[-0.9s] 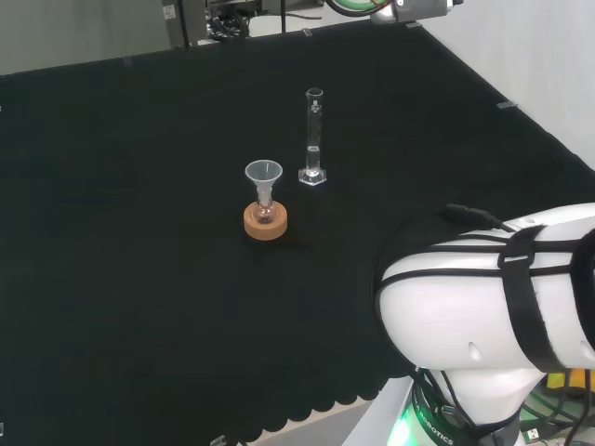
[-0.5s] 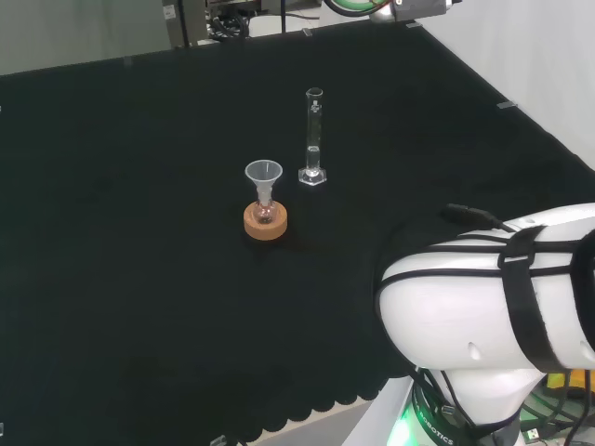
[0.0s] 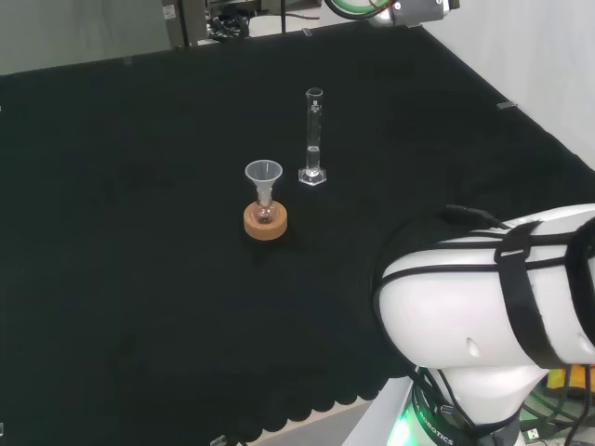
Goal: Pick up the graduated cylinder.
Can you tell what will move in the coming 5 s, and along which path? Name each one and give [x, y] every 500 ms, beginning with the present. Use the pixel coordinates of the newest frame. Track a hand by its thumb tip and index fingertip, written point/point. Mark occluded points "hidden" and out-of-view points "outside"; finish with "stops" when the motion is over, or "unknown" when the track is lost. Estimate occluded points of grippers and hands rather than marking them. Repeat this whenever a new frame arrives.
black and white robot hand: outside outside outside [327, 12]/[334, 0] [351, 2]/[361, 0] [351, 33]/[360, 21] [346, 74]/[352, 48] [340, 106]/[344, 70] [332, 122]/[331, 86] [321, 135]/[317, 98] [314, 141]/[311, 105]

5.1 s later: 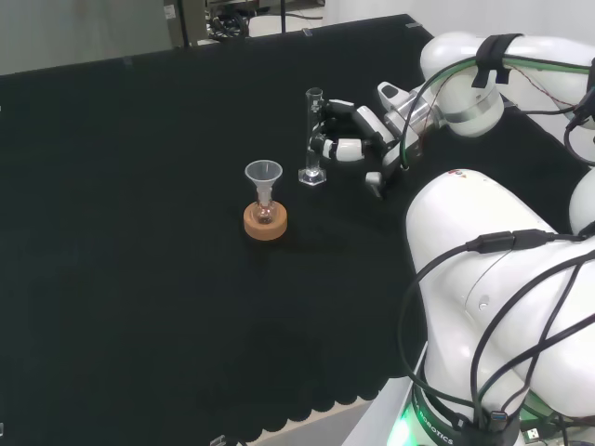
glass graduated cylinder: [313, 138] [313, 138] [313, 138] [313, 138] [313, 138] [314, 138] [316, 138] [317, 137] [318, 134] [320, 130] [321, 121]
black and white robot hand: [312, 142]/[311, 106] [306, 146]/[304, 111] [305, 145]/[303, 113] [305, 145]/[303, 114] [304, 144]/[302, 116] [304, 144]/[301, 118] [306, 142]/[302, 120] [308, 141]/[303, 122] [307, 139]/[304, 123] [306, 135]/[306, 121] [307, 127]/[306, 113]

